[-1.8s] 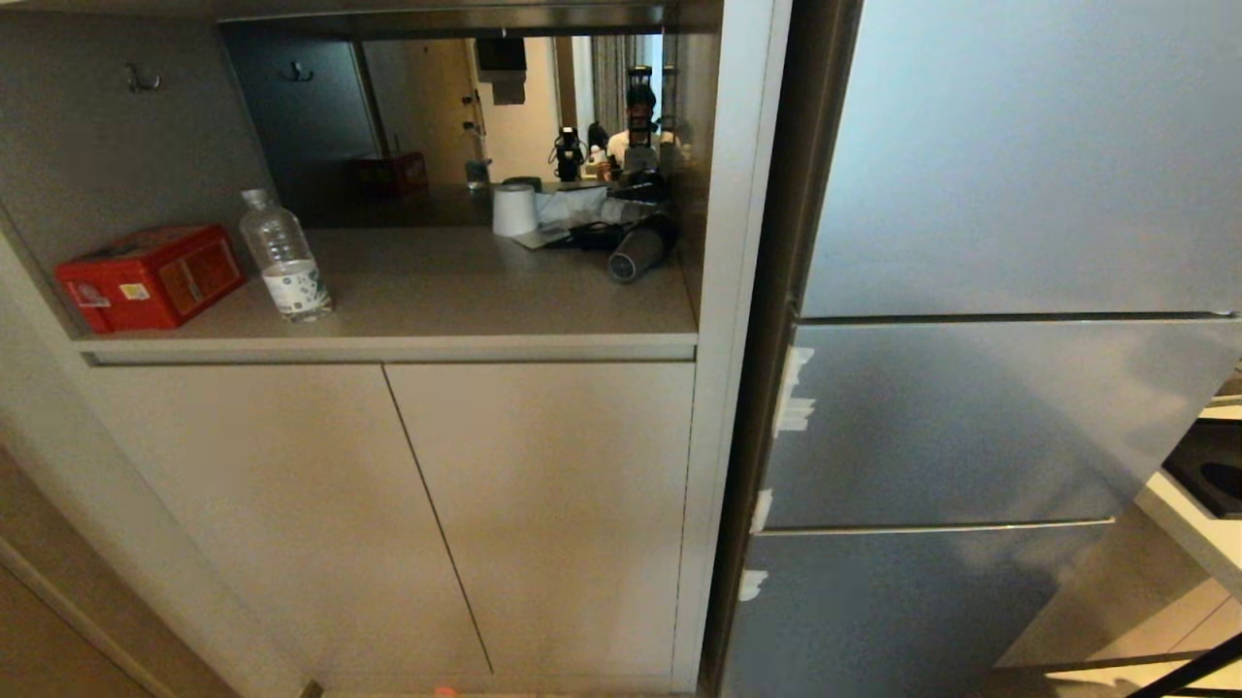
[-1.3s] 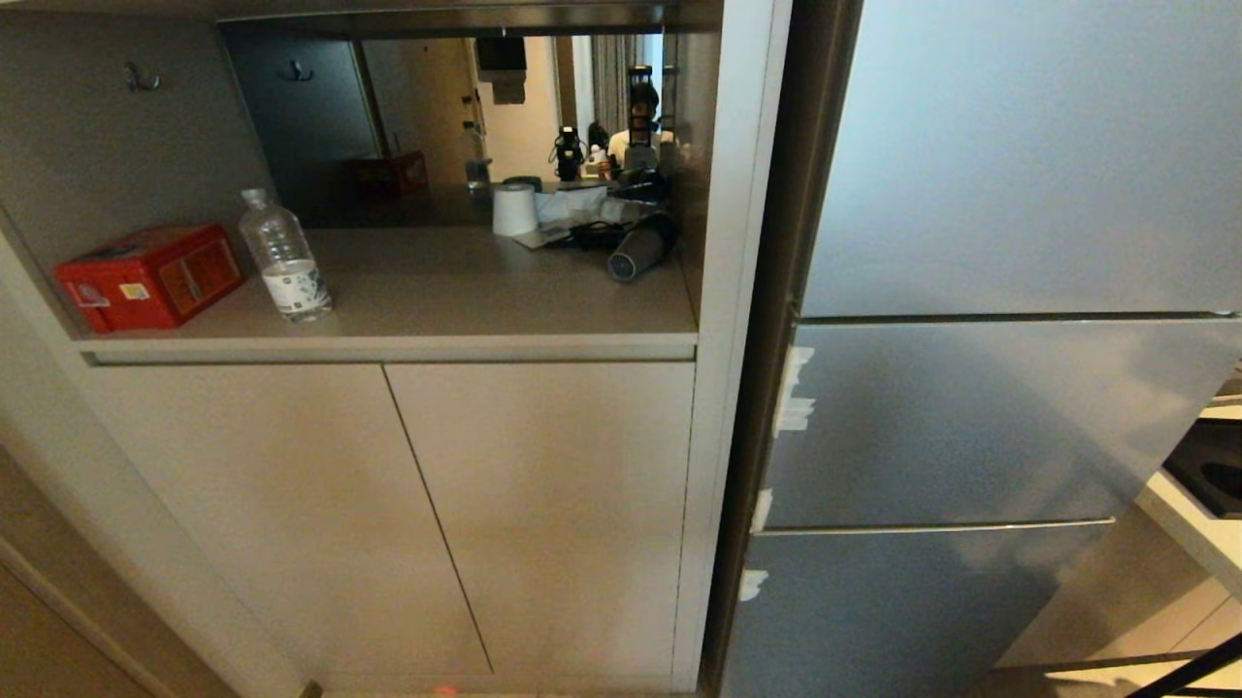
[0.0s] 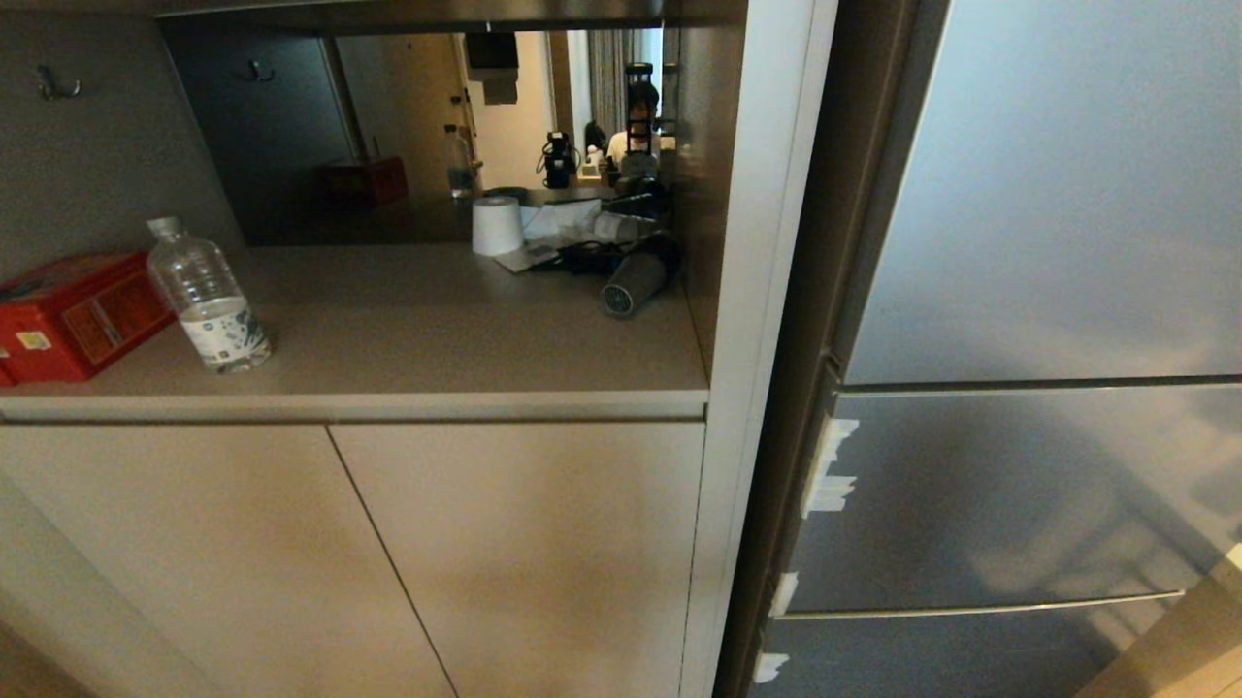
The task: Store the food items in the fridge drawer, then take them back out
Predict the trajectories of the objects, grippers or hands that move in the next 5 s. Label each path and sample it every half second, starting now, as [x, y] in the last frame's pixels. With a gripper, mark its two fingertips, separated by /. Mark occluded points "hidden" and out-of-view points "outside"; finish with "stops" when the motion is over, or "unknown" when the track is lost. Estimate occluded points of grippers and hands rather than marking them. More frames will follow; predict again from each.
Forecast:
silver middle fridge door: [1034, 496] [891, 450] [709, 429] [677, 426] [677, 415] [677, 402] [679, 383] [679, 358] [678, 330] stops
robot's left gripper: outside outside outside outside outside outside outside outside outside outside/[0, 611] [324, 373]/[327, 373]

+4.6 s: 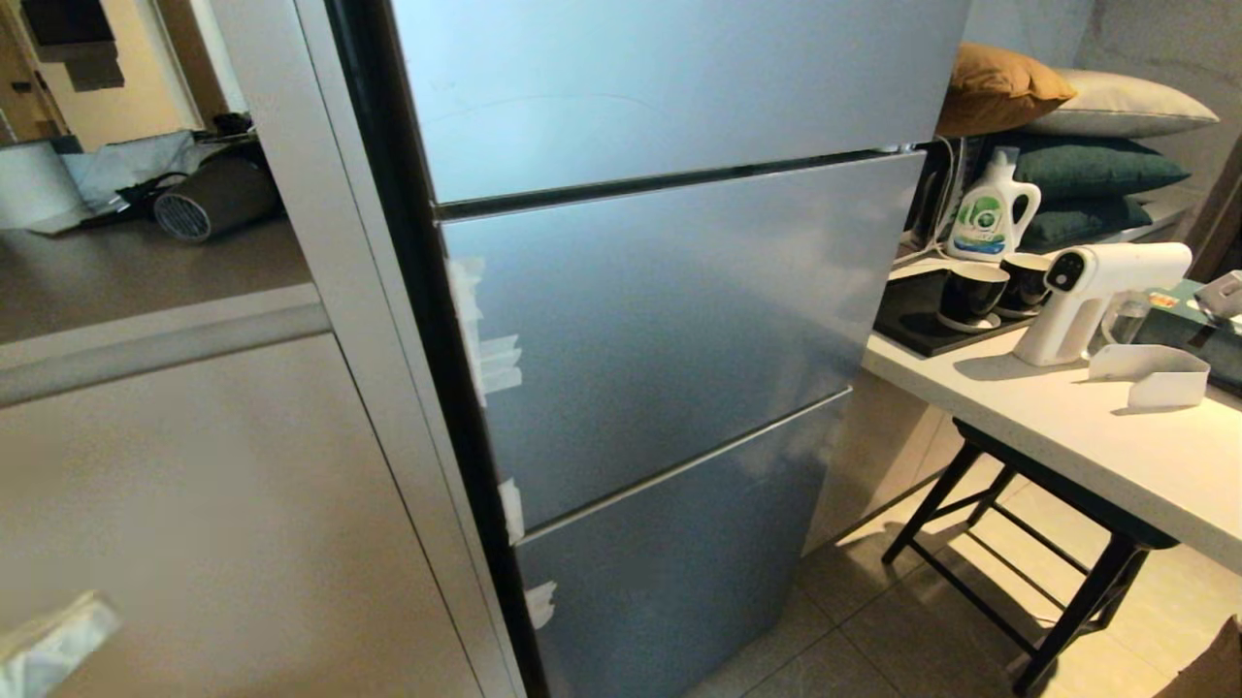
robot's left gripper: [86, 554]/[88, 555] [338, 337]/[342, 336] [365, 321]/[368, 320] [419, 300]/[422, 299] [442, 284]/[445, 283] [466, 303]/[469, 302] [495, 315]/[498, 315] [461, 314]/[464, 314] [408, 303]/[411, 303] [432, 288]/[435, 287] [459, 298]/[461, 297]

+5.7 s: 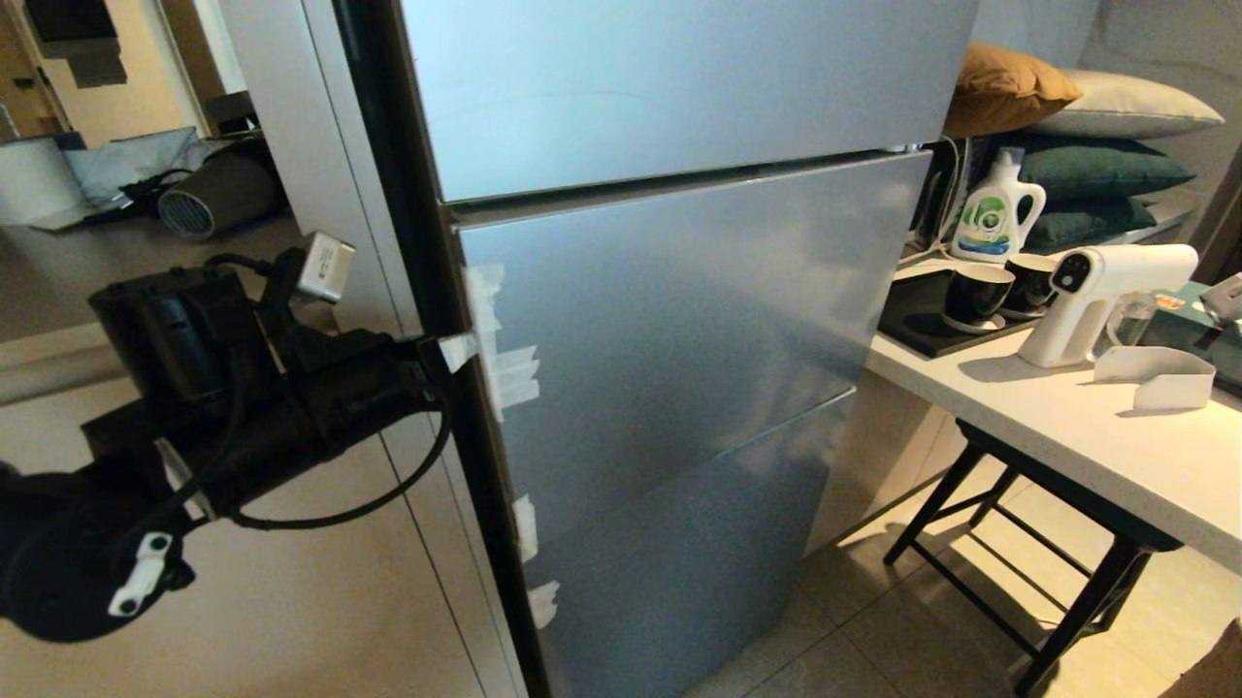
silver middle fridge door: [687, 335] [697, 348] [734, 384] [992, 446] [1048, 428] [1034, 442] [1028, 445] stops
robot's left gripper: [503, 328]/[505, 328] [514, 346]/[517, 346] [563, 416]/[566, 417] [573, 504]/[576, 507] [561, 543]/[563, 547] [556, 544]/[559, 548] [557, 544]/[560, 548] [567, 539]/[569, 543] [600, 491]/[603, 494] [862, 362]/[867, 365] [1028, 376]/[1034, 379]

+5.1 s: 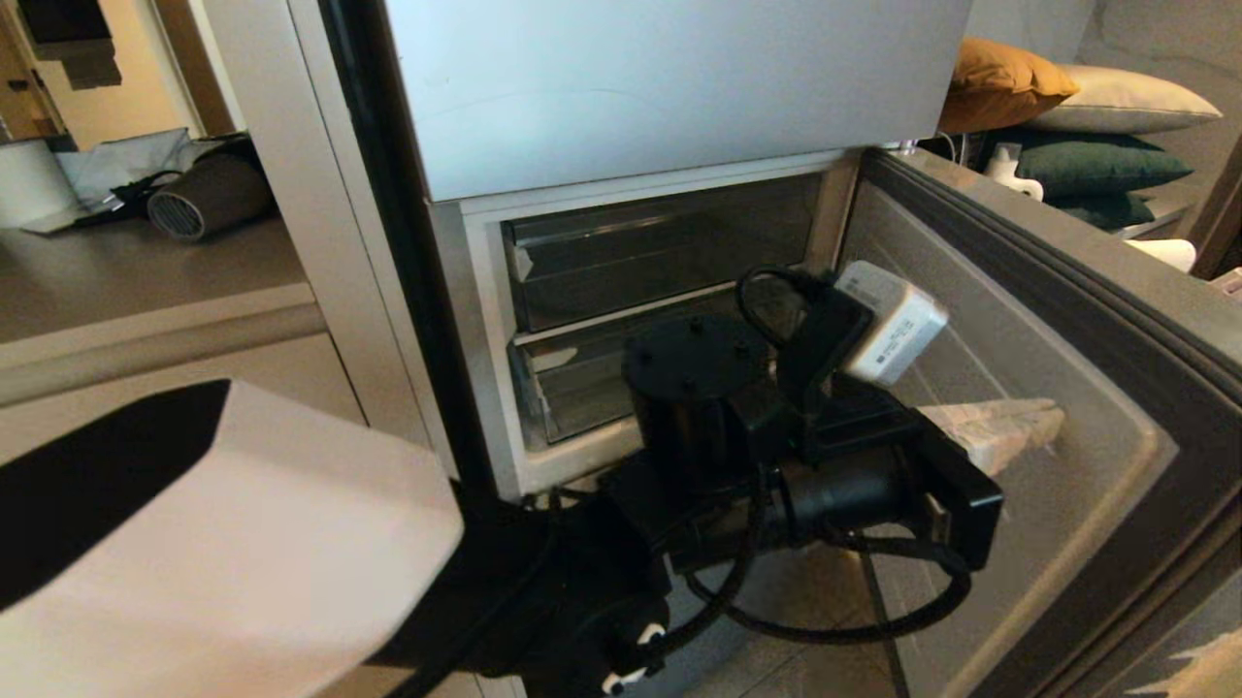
silver middle fridge door: [1027, 446] [1054, 417] [1065, 397] [1065, 391] [1065, 390] [1065, 390] [1066, 389] [1066, 385] [1067, 381] [1067, 370] [1067, 366]
robot's left gripper: [1086, 401]/[1092, 406] [1163, 436]/[1171, 441] [1061, 370]/[1068, 374] [804, 323]/[809, 325] [374, 319]/[377, 320] outside/[1, 481] outside outside stops
robot's right gripper: outside outside outside outside outside outside outside [1215, 561]/[1218, 562] [1240, 493]/outside outside outside

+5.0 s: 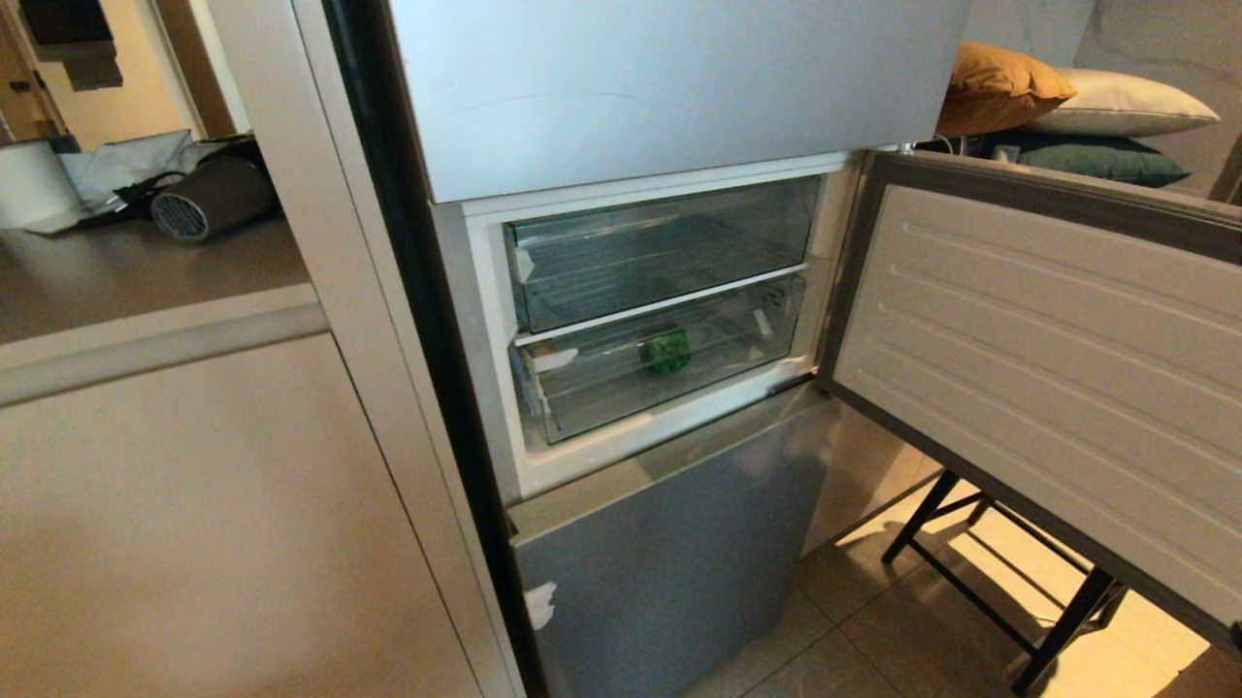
silver middle fridge door: [1067, 366] [1067, 366] [1067, 366] [1067, 366] [1067, 366] [1067, 366] [1067, 366] [1067, 366] [1069, 361] [1077, 324] [1082, 296]

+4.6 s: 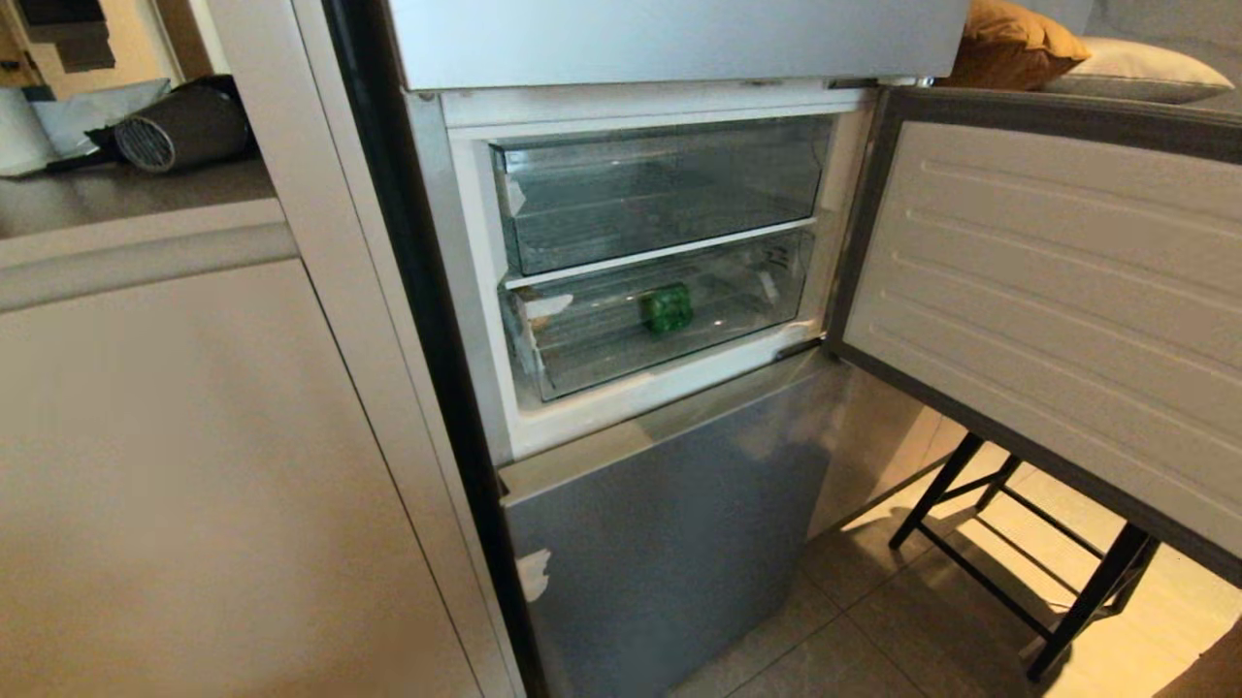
robot's right gripper: outside outside outside outside outside [1213, 584]/[1215, 583] [937, 476]/[977, 461] [782, 413]/[836, 376] [739, 380]/[797, 330] [724, 333]/[788, 281] [711, 295]/[779, 244]

